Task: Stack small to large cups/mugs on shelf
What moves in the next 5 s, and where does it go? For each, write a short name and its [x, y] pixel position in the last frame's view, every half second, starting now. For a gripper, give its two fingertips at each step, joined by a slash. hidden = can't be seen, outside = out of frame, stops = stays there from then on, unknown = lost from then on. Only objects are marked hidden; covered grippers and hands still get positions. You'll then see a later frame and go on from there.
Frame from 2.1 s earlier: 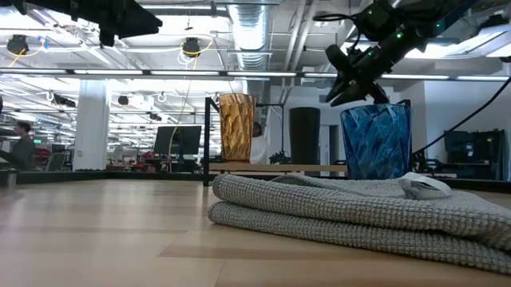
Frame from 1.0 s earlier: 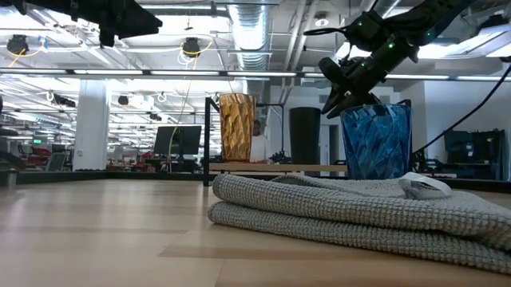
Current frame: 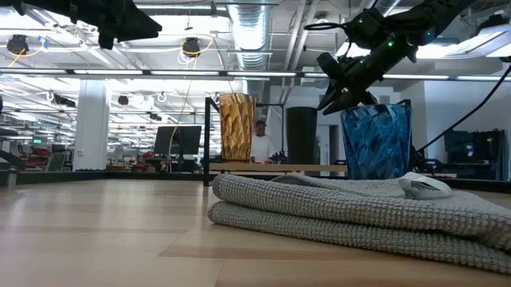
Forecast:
robot's left gripper: [159, 36]/[162, 30] [158, 39]/[161, 34] [158, 39]/[161, 34] [158, 39]/[161, 34] [158, 42]/[161, 37] [155, 52]/[158, 48] [154, 54]/[157, 50] [154, 55]/[156, 51] [154, 55]/[156, 51] stops
robot's right gripper: [318, 109]/[323, 113] [318, 108]/[323, 113] [314, 94]/[319, 98] [330, 52]/[332, 57] [364, 54]/[365, 61] [379, 84]/[378, 88] [381, 114]/[381, 117] [380, 144]/[381, 147] [357, 112]/[359, 116] [368, 109]/[368, 114] [370, 114]/[370, 118]

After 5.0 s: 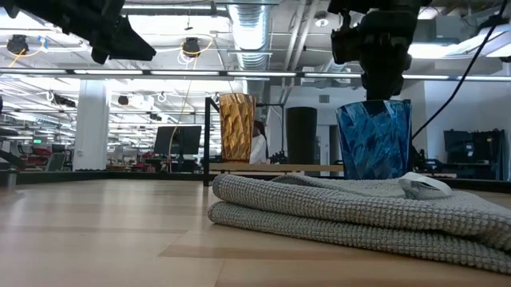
blue faceted cup: [374, 145] [374, 145] [373, 145] [368, 137] [357, 117] [360, 84] [358, 99] [359, 118] [363, 133] stops
robot's right gripper: [370, 114]/[370, 118] [371, 118]/[372, 122] [368, 139]/[368, 142] [363, 141]/[363, 141] [357, 111]/[357, 111] [363, 81]/[363, 81] [363, 92]/[363, 92] [363, 113]/[363, 113] [367, 125]/[367, 125] stops

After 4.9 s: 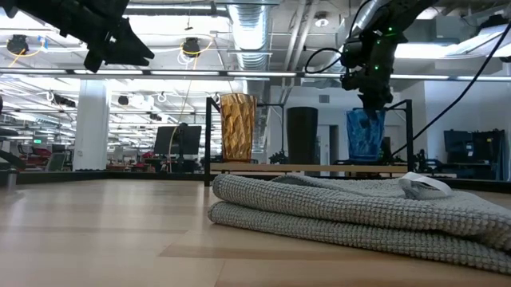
robot's right gripper: [366, 125]/[366, 125] [360, 124]/[360, 124] [357, 133]/[357, 133] [364, 129]/[364, 129] [365, 130]/[365, 130] [364, 130]/[364, 130] [364, 130]/[364, 130] [363, 129]/[364, 129] [366, 135]/[366, 135] [362, 135]/[362, 135] [362, 135]/[362, 135]

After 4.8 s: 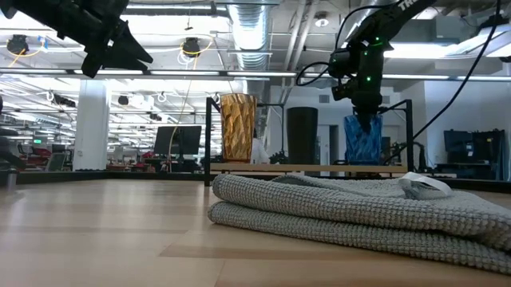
robot's left gripper: [147, 69]/[151, 63] [147, 69]/[151, 63] [147, 69]/[151, 63] [147, 69]/[151, 63] [147, 69]/[151, 63] [147, 69]/[151, 63] [146, 71]/[150, 64] [146, 71]/[150, 65] [146, 71]/[150, 65] [140, 72]/[146, 67] [151, 53]/[155, 48]
robot's right gripper: [362, 135]/[362, 135] [360, 135]/[361, 135] [362, 135]/[362, 134] [365, 136]/[365, 135] [366, 136]/[366, 135] [365, 136]/[365, 134] [365, 136]/[365, 134] [359, 128]/[359, 127] [361, 113]/[361, 113] [343, 54]/[347, 56] outside

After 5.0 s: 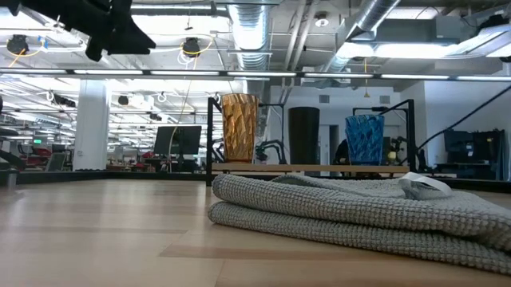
robot's left gripper: [151, 53]/[155, 48] [149, 53]/[154, 50] [144, 58]/[149, 56] [122, 44]/[127, 41] [118, 54]/[124, 49] [120, 52]/[126, 48] [120, 52]/[126, 47] [120, 54]/[125, 50] [123, 62]/[129, 57] [121, 77]/[127, 73] [123, 94]/[129, 90]
robot's right gripper: outside [391, 9]/[393, 16] [391, 45]/[395, 52] [403, 49]/[407, 56] [421, 37]/[427, 45] [419, 40]/[426, 49] [410, 61]/[417, 69] [407, 85]/[415, 92] [403, 93]/[411, 100] [402, 97]/[410, 103] [397, 97]/[404, 104]

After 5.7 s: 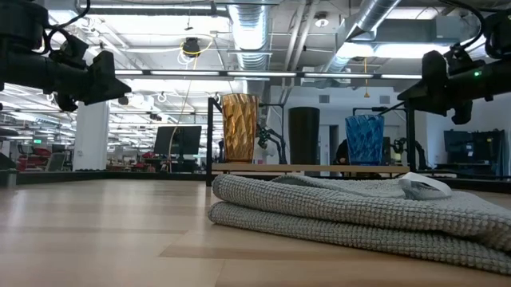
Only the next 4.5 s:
robot's right gripper: [398, 98]/[404, 105] [404, 104]/[413, 111] stops

